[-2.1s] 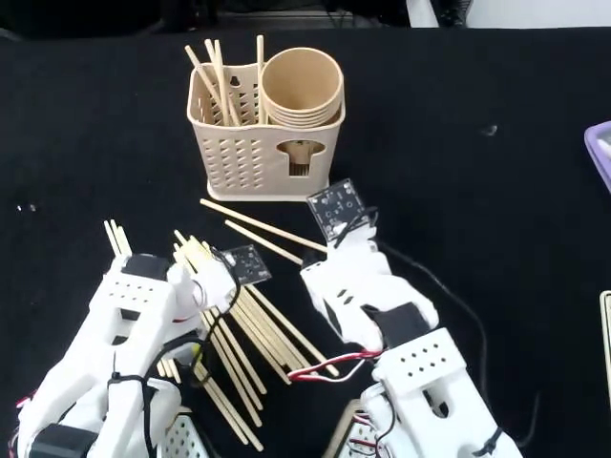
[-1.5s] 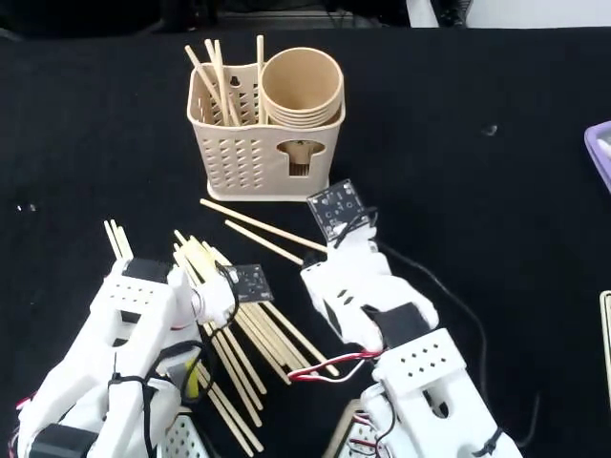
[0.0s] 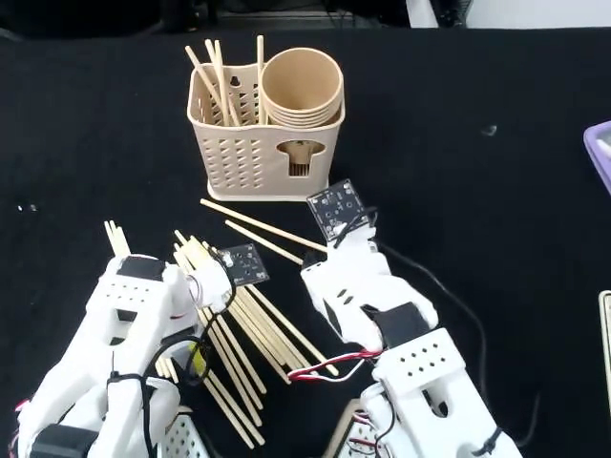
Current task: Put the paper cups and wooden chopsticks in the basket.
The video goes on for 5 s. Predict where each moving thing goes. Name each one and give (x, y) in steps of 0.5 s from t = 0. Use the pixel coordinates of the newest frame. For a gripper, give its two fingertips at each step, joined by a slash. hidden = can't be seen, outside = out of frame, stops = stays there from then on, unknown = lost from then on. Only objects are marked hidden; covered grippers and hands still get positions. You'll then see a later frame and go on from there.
wooden chopstick: (219, 331) (219, 331) (219, 331) (221, 328) (222, 327) (222, 327) (222, 327) (222, 326) (217, 322) (192, 322) (165, 303)
wooden chopstick: (218, 345) (218, 345) (218, 345) (221, 342) (221, 337) (221, 337) (221, 337) (221, 337) (216, 337) (191, 331) (183, 352)
wooden chopstick: (210, 369) (210, 369) (210, 369) (213, 367) (215, 351) (215, 351) (214, 353) (211, 356) (208, 357) (200, 362) (197, 354)
wooden chopstick: (200, 372) (202, 372) (202, 371) (195, 355) (193, 340) (195, 343) (199, 368) (199, 368) (195, 366) (174, 374) (174, 373)
wooden chopstick: (221, 319) (221, 319) (221, 319) (221, 319) (221, 318) (221, 318) (221, 318) (222, 317) (218, 314) (189, 323) (163, 308)
bundle of wooden chopsticks: (141, 300) (141, 300) (141, 300) (140, 300) (140, 300) (140, 300) (140, 300) (140, 300) (138, 300) (125, 303) (125, 303)
left gripper: (176, 361)/(198, 368) (180, 370)/(201, 377) (181, 369)/(208, 376) (177, 365)/(198, 364) (178, 343)/(198, 342) (181, 350)/(202, 349) (180, 358)/(203, 360) (179, 322)/(213, 316) (174, 320)/(216, 305) (156, 315)/(196, 298) (159, 314)/(187, 300)

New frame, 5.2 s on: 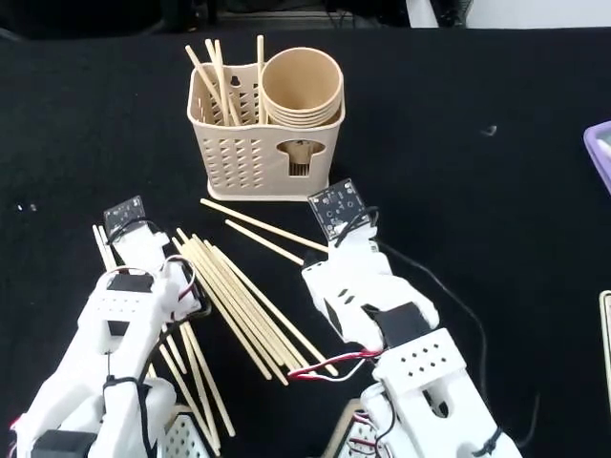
wooden chopstick: (155, 296) (152, 284) (150, 277) (152, 289) (151, 277) (151, 274) (149, 274) (143, 259) (107, 184) (111, 100) (126, 17)
wooden chopstick: (180, 361) (177, 328) (174, 303) (165, 305) (165, 305) (166, 308) (165, 309) (158, 295) (120, 206) (124, 115) (140, 27)
wooden chopstick: (196, 351) (205, 340) (211, 332) stops
left gripper: (160, 313)/(183, 302) (144, 299)/(179, 273) (132, 289)/(171, 256) (134, 290)/(157, 275) (136, 288)/(152, 277) (138, 289)/(150, 280) (139, 287)/(151, 279) (137, 271)/(148, 264) (102, 190)/(116, 180) (103, 102)/(120, 96) (114, 17)/(133, 16)

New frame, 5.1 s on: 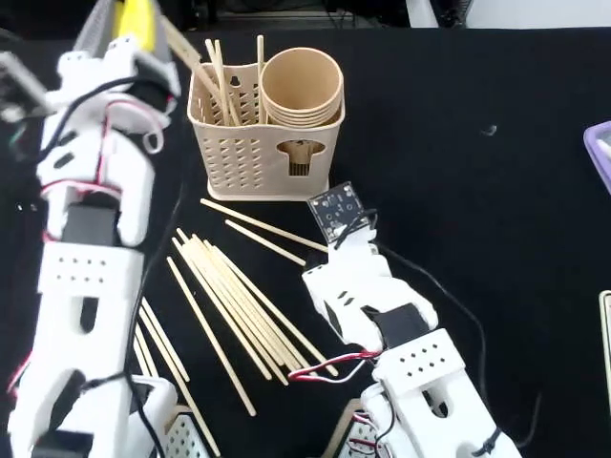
wooden chopstick: (278, 231) (278, 231) (278, 231) (278, 231) (278, 231) (278, 231) (278, 230) (278, 229) (276, 234) (274, 244) (279, 261)
wooden chopstick: (299, 260) (299, 260) (299, 260) (299, 260) (299, 260) (299, 260) (299, 260) (299, 260) (299, 261) (300, 266) (306, 282)
wooden chopstick: (129, 0) (190, 38) (239, 53) (251, 57) stops
wooden chopstick: (143, 10) (197, 57) (223, 89) (227, 97) stops
left gripper: (116, 0)/(136, 0) (172, 25)/(189, 25) (183, 40)/(214, 37) (158, 131)/(189, 126) (126, 243)/(151, 236) (108, 310)/(130, 301) (110, 309)/(132, 300) stops
right gripper: (308, 257)/(329, 249) (308, 257)/(329, 249) (308, 257)/(329, 249) (307, 268)/(330, 255) (306, 282)/(330, 263) (306, 289)/(330, 265) (307, 283)/(330, 261) (309, 278)/(330, 256) (310, 274)/(326, 257) (312, 277)/(323, 266) (317, 293)/(327, 281)

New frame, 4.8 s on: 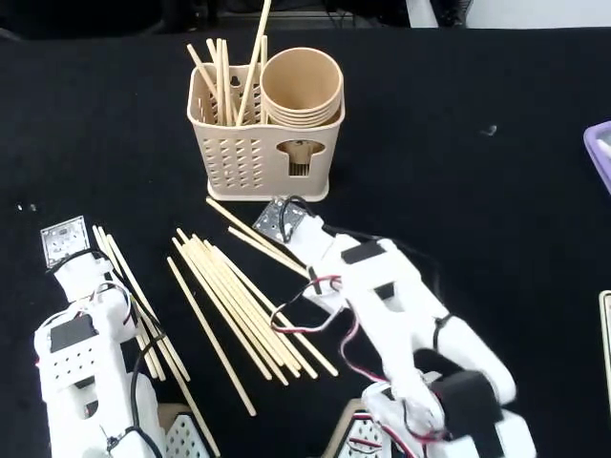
wooden chopstick: (276, 250) (283, 279) (286, 287) (286, 287) (293, 279) (300, 272) (266, 181) (221, 69) (204, 33) (206, 49) (209, 100)
wooden chopstick: (303, 272) (311, 297) (315, 317) (311, 320) (319, 309) (328, 298) (285, 199) (230, 77) (208, 33) (209, 44) (212, 99)
right gripper: (313, 283)/(324, 272) (322, 306)/(332, 295) (313, 322)/(336, 297) (295, 325)/(314, 305) (301, 307)/(316, 291) (306, 289)/(318, 277) (267, 199)/(281, 186) (216, 90)/(234, 77) (192, 43)/(211, 31) (192, 51)/(212, 38) (202, 91)/(228, 77)

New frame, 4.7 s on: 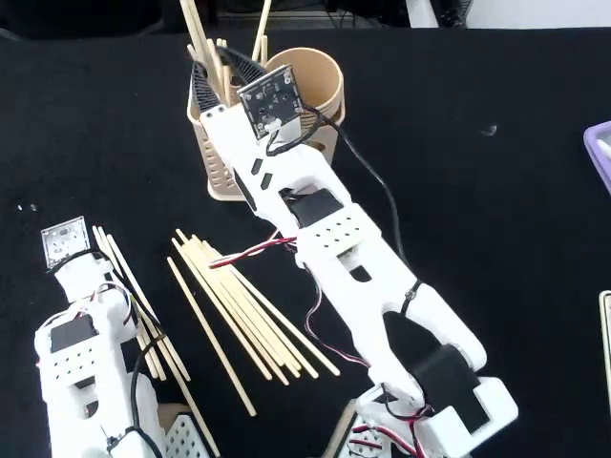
wooden chopstick: (207, 55) (211, 130) stops
wooden chopstick: (210, 50) (213, 132) stops
wooden chopstick: (227, 99) (239, 99) stops
pair of wooden chopsticks: (254, 308) (254, 308) (254, 308) (264, 297) (275, 285) (270, 244) (254, 184) (234, 128) (213, 72) (208, 68) (212, 99)
wooden chopstick: (276, 311) (276, 311) (276, 311) (276, 300) (277, 288) stops
right gripper: (195, 62)/(218, 47) (206, 111)/(235, 96) (243, 307)/(270, 284) (253, 295)/(274, 277) (263, 283)/(278, 270) (256, 239)/(269, 228) (237, 175)/(250, 165) (218, 121)/(232, 111) (199, 67)/(214, 58) (223, 102)/(239, 93) (274, 197)/(293, 186)

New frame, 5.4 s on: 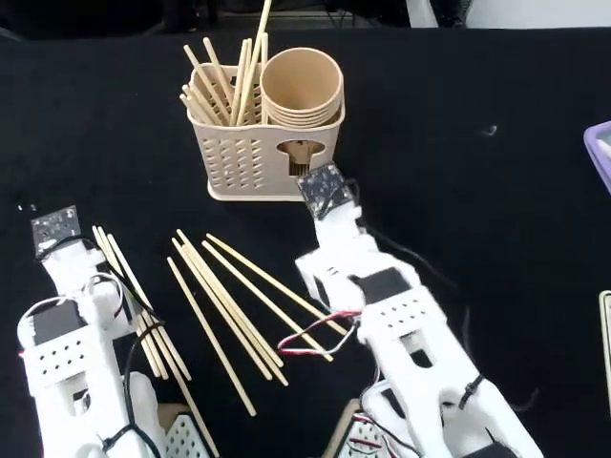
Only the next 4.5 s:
wooden chopstick: (148, 307) (149, 307) (153, 305) (154, 299) (157, 296) stops
bundle of wooden chopsticks: (130, 302) (130, 302) (126, 302) (125, 297) (128, 293) (121, 298) (106, 294) (60, 204) (91, 94) (186, 5)
left gripper: (99, 305)/(129, 297) (115, 312)/(151, 302) (102, 307)/(132, 299) (100, 300)/(129, 291) (95, 263)/(119, 255) (95, 258)/(113, 253) (86, 250)/(102, 246) (35, 172)/(51, 164) (66, 78)/(83, 72) (167, 0)/(186, 0)
right gripper: (315, 272)/(336, 261) (315, 274)/(336, 263) (307, 284)/(328, 272) stops

